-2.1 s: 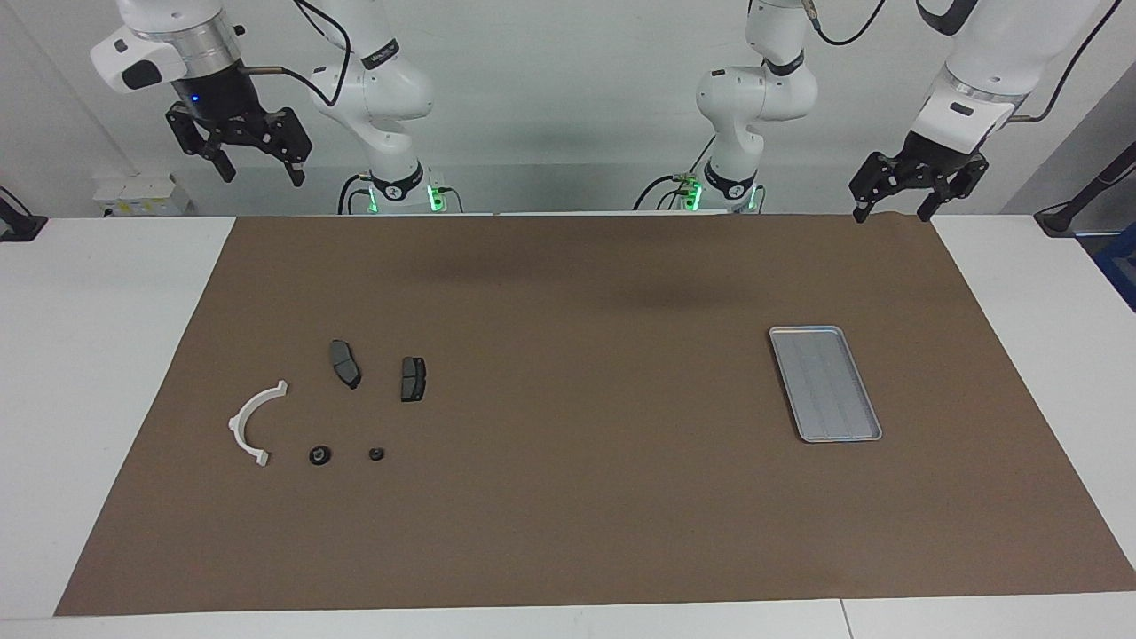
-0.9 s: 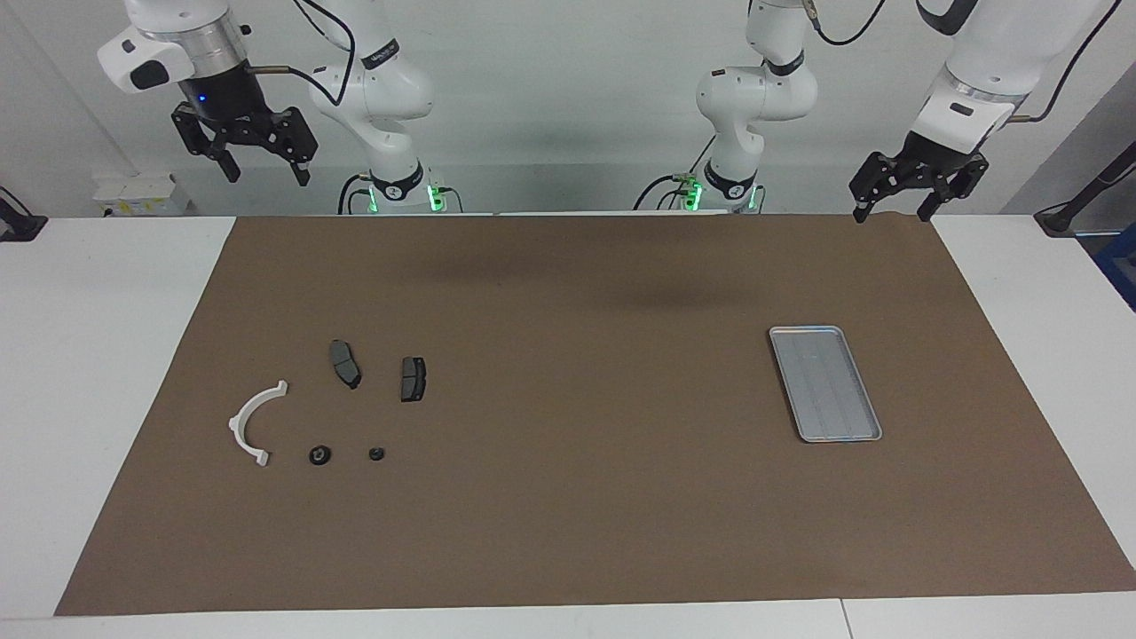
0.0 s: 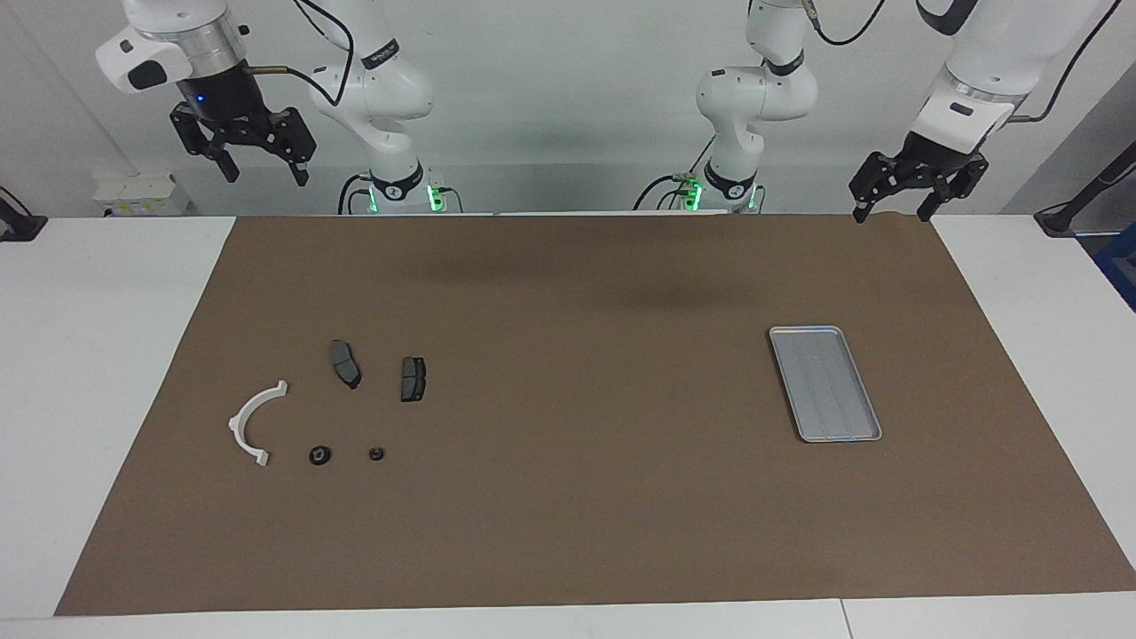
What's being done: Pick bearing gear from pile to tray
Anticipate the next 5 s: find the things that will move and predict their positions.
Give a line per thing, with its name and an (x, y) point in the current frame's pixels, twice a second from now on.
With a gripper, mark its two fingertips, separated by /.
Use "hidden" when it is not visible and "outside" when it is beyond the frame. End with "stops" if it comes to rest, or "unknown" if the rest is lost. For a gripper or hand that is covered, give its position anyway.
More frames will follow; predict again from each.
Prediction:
robot's right gripper: (236, 177)/(300, 181) (233, 178)/(298, 182) (245, 201)/(309, 205) (260, 259)/(321, 262) (281, 302)/(340, 303) (294, 356)/(352, 356) (295, 401)/(352, 404) (319, 425)/(372, 433) (328, 446)/(375, 456) (356, 447)/(400, 459) (357, 448)/(396, 459)

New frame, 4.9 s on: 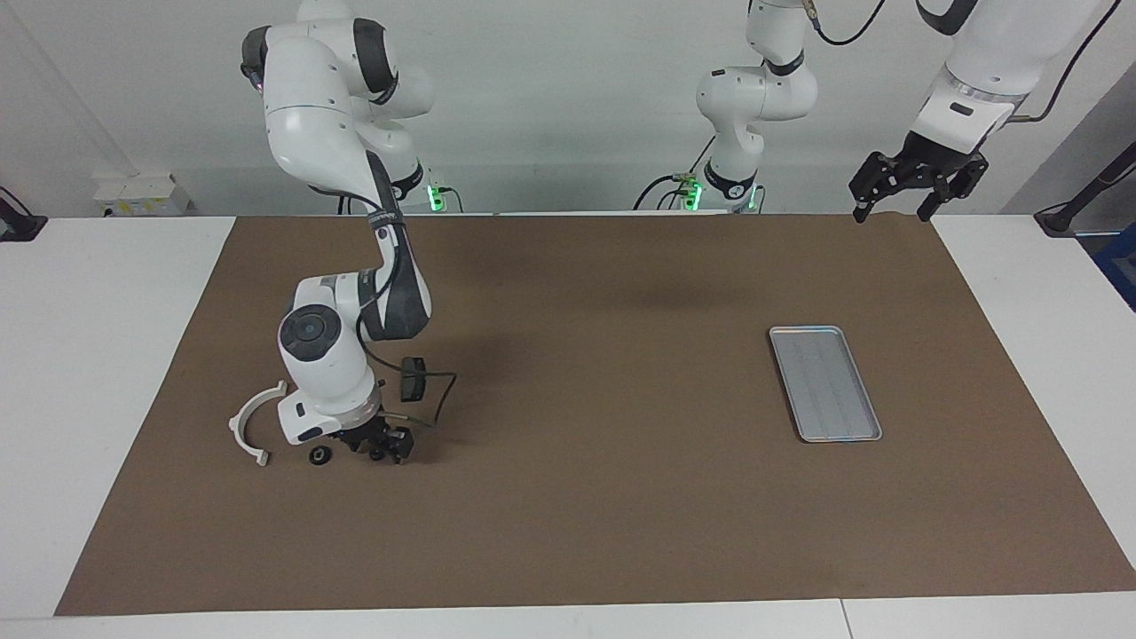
small black bearing gear: (376, 454) (376, 454) (376, 455) (378, 456) (380, 442) (427, 349) (545, 304) (603, 298) (609, 314) (615, 333) (617, 340)
robot's right gripper: (356, 448)/(396, 459) (356, 447)/(395, 458) (364, 453)/(387, 459) (369, 455)/(381, 459) (356, 432)/(369, 435) (428, 336)/(442, 339) (548, 294)/(560, 298) (592, 299)/(604, 302) (607, 317)/(619, 321) (611, 336)/(622, 339) (613, 341)/(624, 344)

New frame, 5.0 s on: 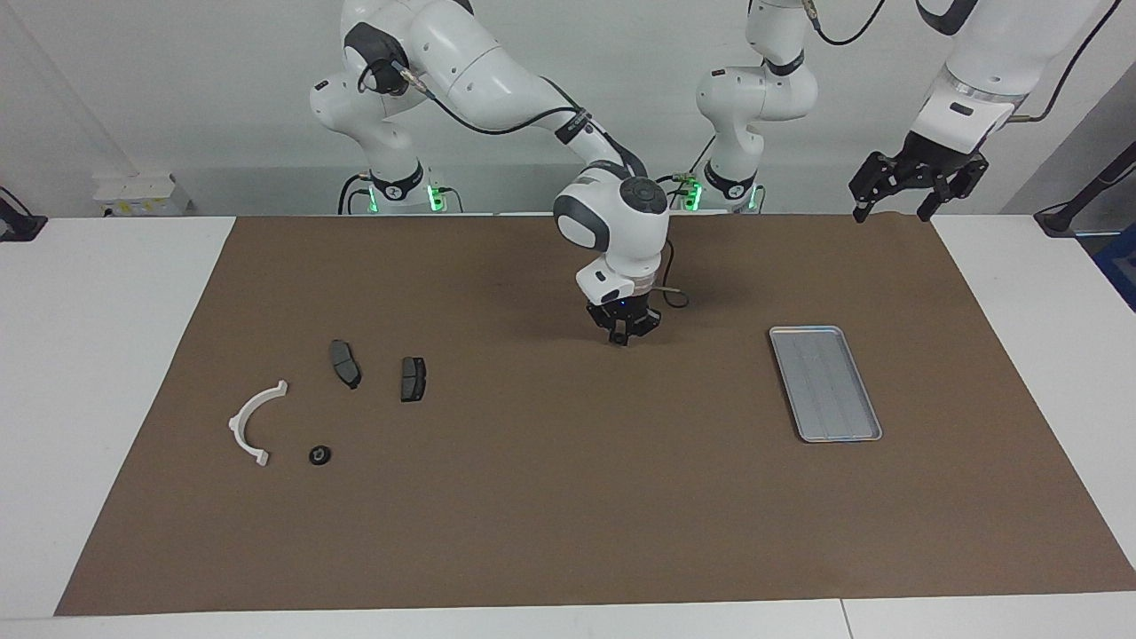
robot's left gripper: (863, 218)/(922, 216) (863, 218)/(922, 216) (863, 218)/(922, 216) (863, 218)/(922, 216) (863, 218)/(922, 216) (855, 217)/(915, 216) (817, 200)/(876, 198) (687, 238)/(741, 240) (621, 297)/(669, 297) (594, 322)/(640, 321) (587, 341)/(632, 341)
robot's right gripper: (613, 341)/(624, 344) (613, 345)/(624, 347) (605, 343)/(620, 347) (564, 343)/(609, 361) (417, 372)/(471, 383) (290, 398)/(348, 402) (259, 399)/(317, 404) (241, 424)/(293, 436) (267, 423)/(309, 445) (291, 428)/(329, 453) (304, 434)/(338, 457)

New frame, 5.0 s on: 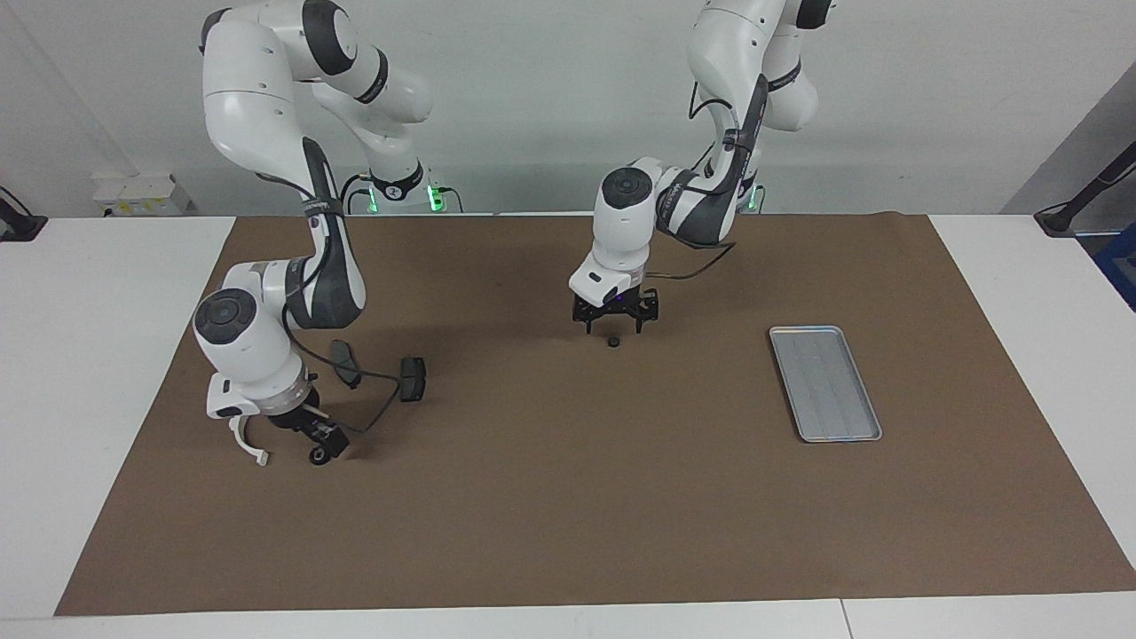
small black bearing gear: (612, 341) (612, 341) (612, 341) (612, 341) (612, 342) (686, 356) (840, 346) (831, 348) (819, 354) stops
larger black bearing gear: (319, 456) (319, 456) (319, 456) (319, 456) (315, 456) (312, 456) (312, 456) (311, 454) (312, 442) (379, 392) (496, 338)
robot's left gripper: (587, 341)/(632, 340) (590, 343)/(635, 342) (591, 343)/(635, 342) (595, 345)/(631, 344) (605, 347)/(616, 347) (701, 361)/(714, 360) (859, 342)/(872, 343) (824, 350)/(836, 351) (811, 359)/(822, 360) (803, 359)/(826, 361) (811, 355)/(860, 359)
robot's right gripper: (304, 434)/(338, 456) (305, 438)/(336, 458) (304, 437)/(334, 457) (302, 433)/(333, 453) (305, 438)/(329, 454) (302, 444)/(327, 458) (303, 447)/(324, 458) (305, 449)/(320, 457) (305, 431)/(321, 439) (362, 373)/(381, 381) (509, 319)/(526, 328)

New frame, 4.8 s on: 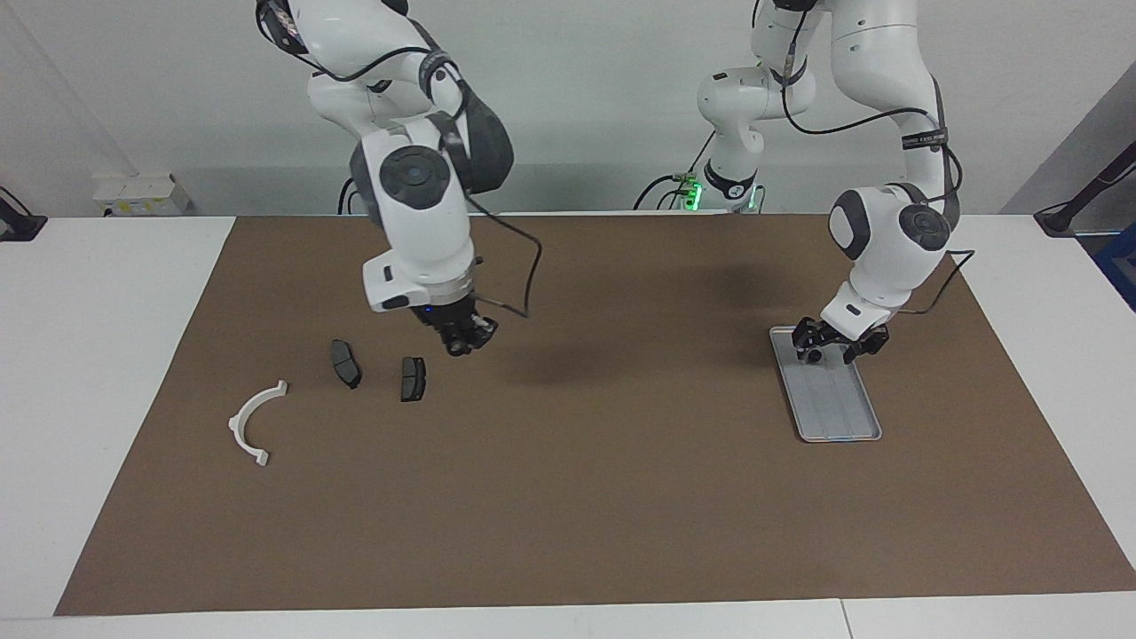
larger black bearing gear: (458, 348) (539, 328) (592, 329) (610, 344) stops
robot's left gripper: (802, 357)/(844, 360) (822, 348)/(873, 352) (820, 346)/(871, 350) (803, 349)/(855, 351) (794, 349)/(845, 351) (715, 349)/(763, 346) (595, 318)/(641, 315) (570, 328)/(615, 326) (592, 346)/(636, 341) stops
robot's right gripper: (451, 340)/(469, 349) (559, 314)/(576, 322) (598, 333)/(613, 340) (605, 347)/(619, 354) (593, 345)/(626, 361) (524, 367)/(567, 390) (402, 379)/(457, 387) (323, 361)/(383, 361) (262, 289)/(329, 286) (258, 236)/(327, 235) (276, 231)/(342, 229)

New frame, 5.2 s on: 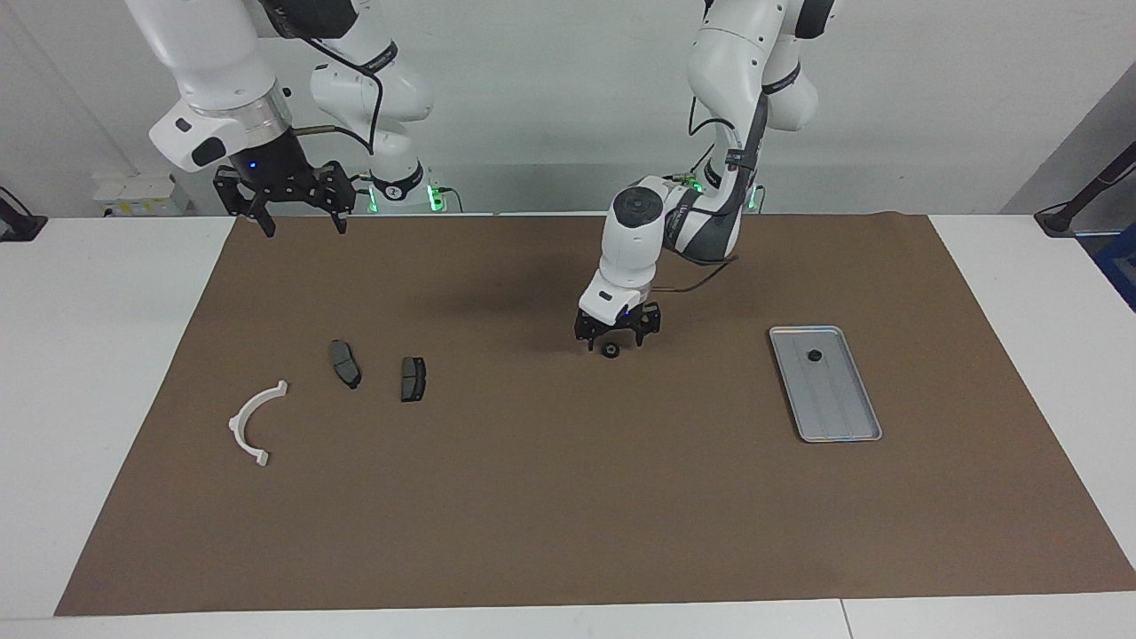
larger black bearing gear: (611, 350) (611, 350) (611, 350) (612, 350) (638, 360) (797, 354) (832, 362) (834, 378) (829, 385) stops
robot's left gripper: (590, 347)/(634, 343) (588, 349)/(632, 345) (588, 352)/(631, 348) (598, 355)/(618, 354) (625, 363)/(643, 360) (792, 354)/(812, 354) (837, 366)/(856, 367) (824, 386)/(843, 386) (816, 390)/(834, 390) (813, 391)/(830, 391) (812, 385)/(853, 386)

